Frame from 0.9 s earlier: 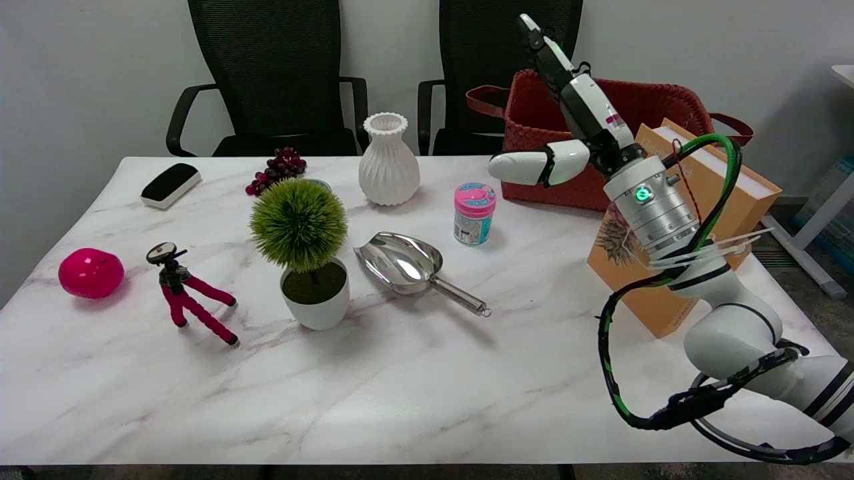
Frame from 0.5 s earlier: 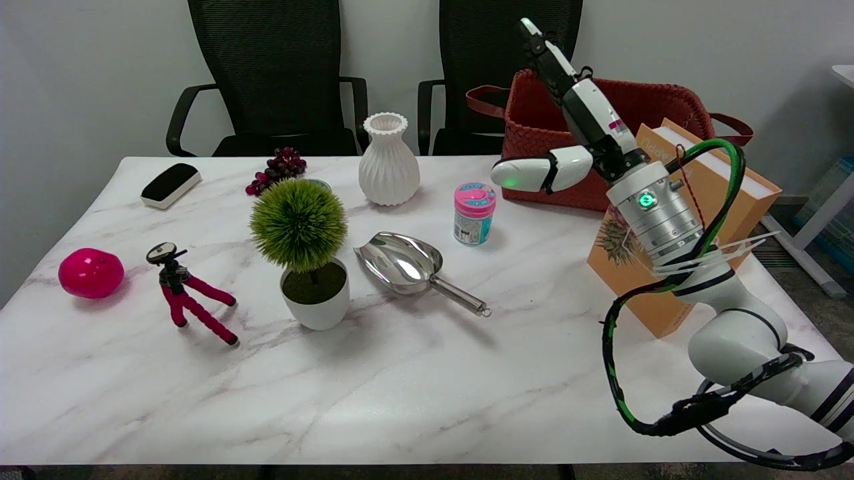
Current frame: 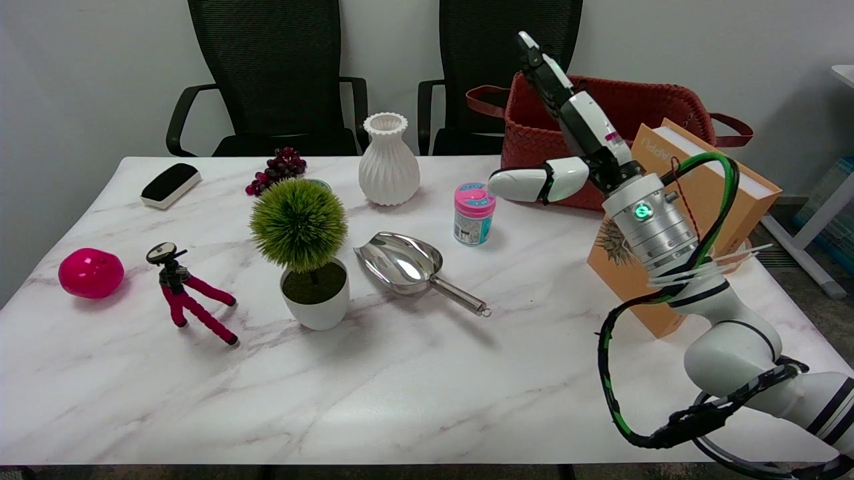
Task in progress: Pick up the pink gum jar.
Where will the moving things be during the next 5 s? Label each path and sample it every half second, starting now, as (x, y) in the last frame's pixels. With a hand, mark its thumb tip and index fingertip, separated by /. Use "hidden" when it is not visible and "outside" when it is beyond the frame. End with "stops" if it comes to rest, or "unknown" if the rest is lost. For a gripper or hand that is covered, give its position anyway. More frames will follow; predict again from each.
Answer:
white five-fingered robot hand: (492, 184)/(522, 33) (485, 196)/(522, 76) (477, 206)/(515, 100) (468, 216)/(508, 121) (461, 226)/(500, 141) (458, 230)/(495, 154) (459, 231)/(495, 162) (461, 231)/(496, 166) (459, 231)/(493, 171) (454, 233)/(488, 173) (451, 235)/(485, 173)

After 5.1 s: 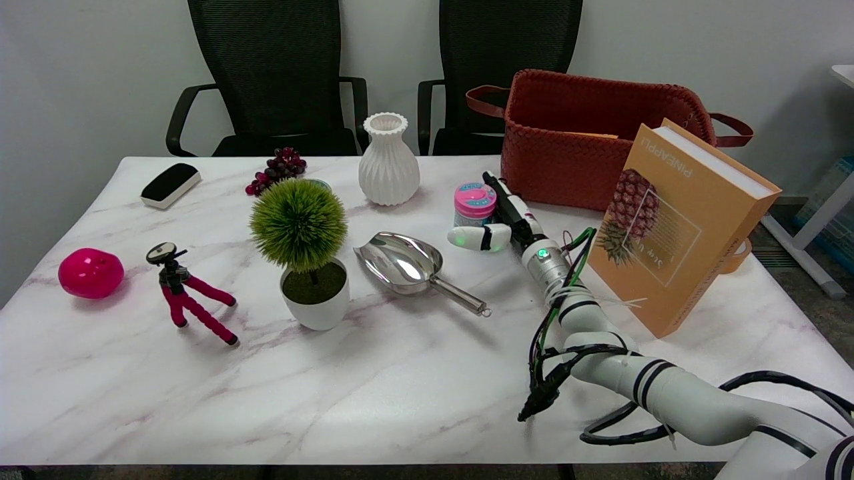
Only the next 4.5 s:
pink gum jar: (474, 215) (474, 215) (474, 215) (476, 225) (478, 228) (484, 227) (491, 225) (492, 193) (494, 161) (495, 129)
white five-fingered robot hand: (450, 236)/(484, 173) (447, 235)/(478, 176) (444, 233)/(472, 179) (443, 229)/(460, 189) (444, 223)/(466, 195) (448, 212)/(468, 195) (451, 201)/(471, 195) (448, 172)/(468, 162) (446, 144)/(464, 129) (443, 115)/(460, 96)

